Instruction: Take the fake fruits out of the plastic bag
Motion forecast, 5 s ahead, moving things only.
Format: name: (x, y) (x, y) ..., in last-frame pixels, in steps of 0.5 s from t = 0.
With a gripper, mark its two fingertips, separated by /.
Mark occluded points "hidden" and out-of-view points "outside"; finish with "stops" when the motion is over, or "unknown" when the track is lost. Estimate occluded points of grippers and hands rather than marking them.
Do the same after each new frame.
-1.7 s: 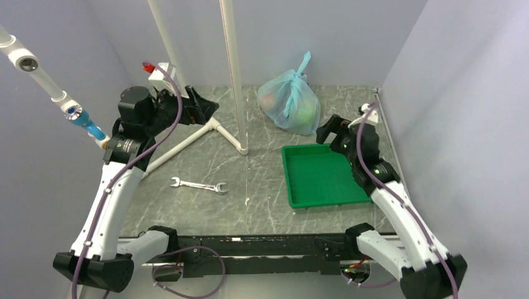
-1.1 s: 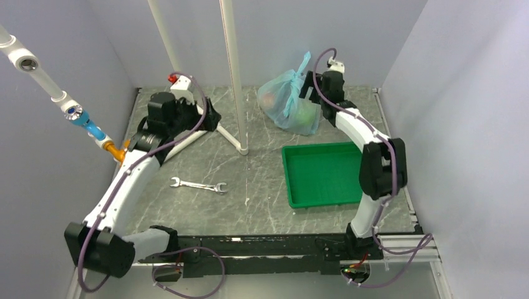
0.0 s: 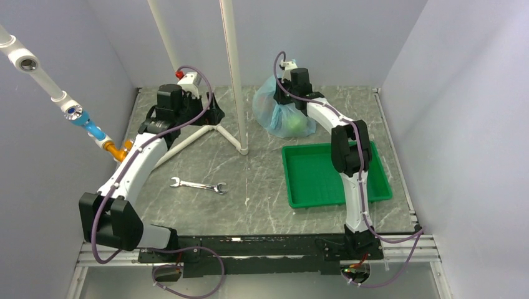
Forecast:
light blue plastic bag: (283, 106) (274, 107) (266, 110) (264, 112) (264, 112) (264, 113) (264, 116) stops
green fake apple: (295, 123) (289, 124) (283, 126) (281, 128) (281, 129) (281, 129) (280, 134) stops
robot's left gripper: (203, 113)/(224, 114) (204, 114)/(224, 114) (219, 100)/(237, 100) (235, 94)/(252, 98) (249, 102)/(258, 104) (244, 102)/(255, 105) (249, 101)/(249, 101) (239, 110)/(239, 110) (243, 115)/(243, 115) (241, 122)/(241, 122) (244, 123)/(244, 123)
robot's right gripper: (275, 98)/(278, 97) (263, 98)/(265, 97) (249, 105)/(254, 101) (258, 105)/(273, 99) (264, 108)/(274, 104) (268, 108)/(268, 108) (268, 109)/(269, 109) (293, 116)/(293, 116) (279, 105)/(293, 108) (272, 111)/(281, 122) (272, 117)/(275, 125)

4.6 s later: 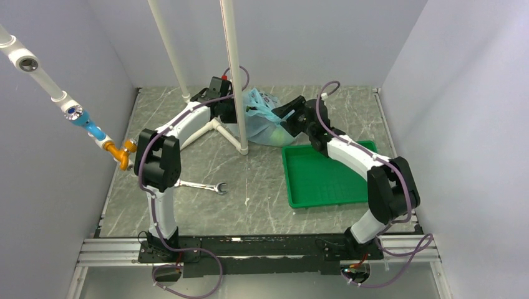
robot's left gripper: (243, 122)/(243, 122) (243, 124)/(243, 124) (241, 122)/(241, 122) (236, 121)/(236, 121) (232, 119)/(244, 117) (231, 115)/(242, 110) (244, 120)/(251, 112) (258, 114)/(261, 110) (231, 111)/(231, 111) (233, 120)/(233, 120) (233, 122)/(233, 122)
robot's right gripper: (273, 111)/(280, 122) (272, 117)/(275, 124) (279, 117)/(279, 117) (291, 122)/(291, 122) (286, 128)/(286, 128) (284, 132)/(284, 132) (282, 129)/(282, 129) (279, 128)/(279, 128) (294, 133)/(294, 133) (291, 121)/(291, 121) (293, 114)/(298, 120)

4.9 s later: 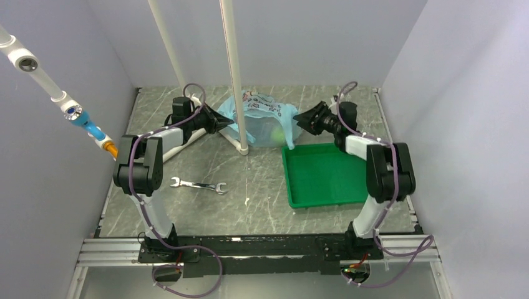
robot's left gripper: (233, 122)/(233, 122) (233, 121)/(233, 121) (232, 119)/(232, 119) (233, 118)/(233, 118) (231, 116)/(231, 116) (230, 116)/(230, 116) (230, 116)/(230, 116) (231, 116)/(231, 116) (230, 115)/(230, 115) (219, 120)/(229, 110) (227, 123)/(240, 115)
robot's right gripper: (294, 117)/(297, 122) (278, 114)/(289, 114) (258, 118)/(260, 118) (252, 102)/(260, 102) (257, 109)/(266, 108) (250, 113)/(251, 113) (249, 111)/(250, 111) (253, 105)/(257, 105) (259, 123)/(264, 122) (251, 138)/(259, 135) (240, 132)/(246, 131)

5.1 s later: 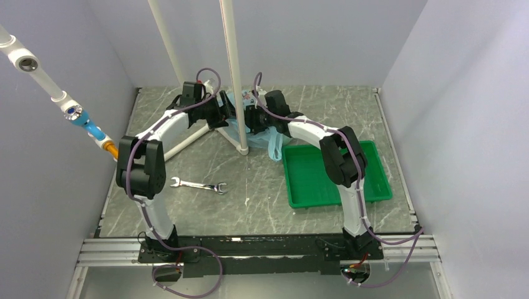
robot's left gripper: (228, 124)/(241, 116) (233, 121)/(234, 120) (232, 121)/(232, 121) (236, 128)/(236, 128) (236, 127)/(236, 127) (237, 127)/(237, 127) (239, 127)/(239, 127) (225, 116)/(237, 112) (224, 116)/(237, 113) (233, 120)/(238, 114) (230, 99)/(230, 99)
robot's right gripper: (238, 131)/(244, 130) (243, 135)/(249, 135) (274, 124)/(286, 123) (284, 137)/(292, 135) (264, 120)/(269, 120) (264, 122)/(272, 122) (282, 133)/(293, 130) (281, 120)/(303, 120) (294, 128)/(312, 135) (292, 136)/(307, 142) (298, 119)/(298, 119)

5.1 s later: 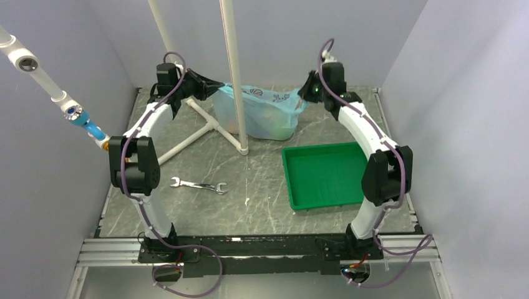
robot's left gripper: (224, 85)/(224, 85) (223, 91)/(223, 86) (211, 95)/(225, 89) (219, 101)/(233, 100) (221, 110)/(225, 110) (204, 81)/(204, 81) (214, 86)/(214, 86) (212, 82)/(212, 82) (213, 80)/(213, 80) (213, 94)/(213, 94) (217, 92)/(217, 92)
robot's right gripper: (300, 93)/(300, 93) (292, 73)/(292, 73) (288, 90)/(289, 90) (288, 90)/(289, 90) (288, 91)/(289, 91) (303, 79)/(304, 79) (282, 77)/(303, 74) (262, 89)/(265, 88) (257, 105)/(260, 105) (262, 147)/(266, 145) (254, 115)/(265, 112)

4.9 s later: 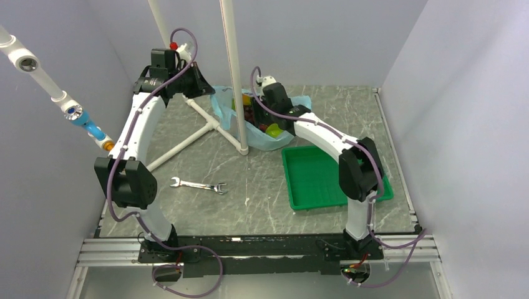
green fake apple: (274, 130) hidden hidden hidden (264, 107) (288, 112) (324, 148) (308, 164) (307, 166) (306, 172) (302, 166)
robot's left gripper: (215, 91)/(215, 91) (221, 94)/(221, 94) (219, 104)/(219, 104) (217, 107)/(217, 107) (218, 108)/(218, 108) stops
robot's right gripper: (255, 118)/(265, 115) (261, 128)/(278, 123) (263, 138)/(282, 133) (264, 137)/(280, 132) (254, 113)/(271, 109) (272, 106)/(289, 105) (321, 138)/(340, 142) (299, 161)/(315, 165) (297, 159)/(315, 163) (289, 152)/(307, 151) (258, 114)/(270, 112)

